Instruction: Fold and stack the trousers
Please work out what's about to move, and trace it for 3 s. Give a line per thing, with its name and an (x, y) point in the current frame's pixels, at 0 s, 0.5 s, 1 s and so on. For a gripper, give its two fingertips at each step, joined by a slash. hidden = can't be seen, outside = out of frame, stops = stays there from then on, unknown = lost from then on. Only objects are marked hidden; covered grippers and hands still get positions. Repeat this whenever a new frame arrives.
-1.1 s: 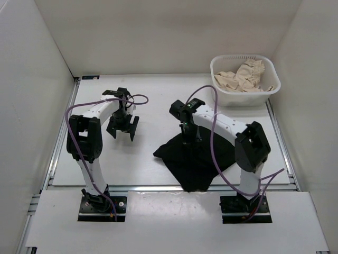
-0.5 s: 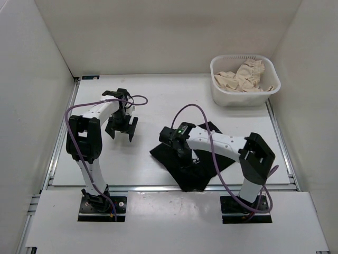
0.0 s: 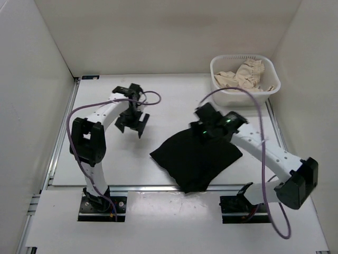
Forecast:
black folded trousers: (194, 157) (194, 157) (186, 147) (177, 139) stops
robot's left gripper: (125, 133)/(141, 138) (162, 161)/(171, 176) (142, 141)/(155, 151) (129, 126)/(144, 134) (124, 145)/(139, 154) (74, 145)/(94, 143) (66, 155)/(85, 149)
robot's right gripper: (193, 147)/(207, 144) (219, 143)/(227, 146) (207, 147)/(214, 152) (202, 136)/(209, 144) (210, 125)/(223, 135) (235, 140)/(253, 149) (237, 139)/(257, 146)

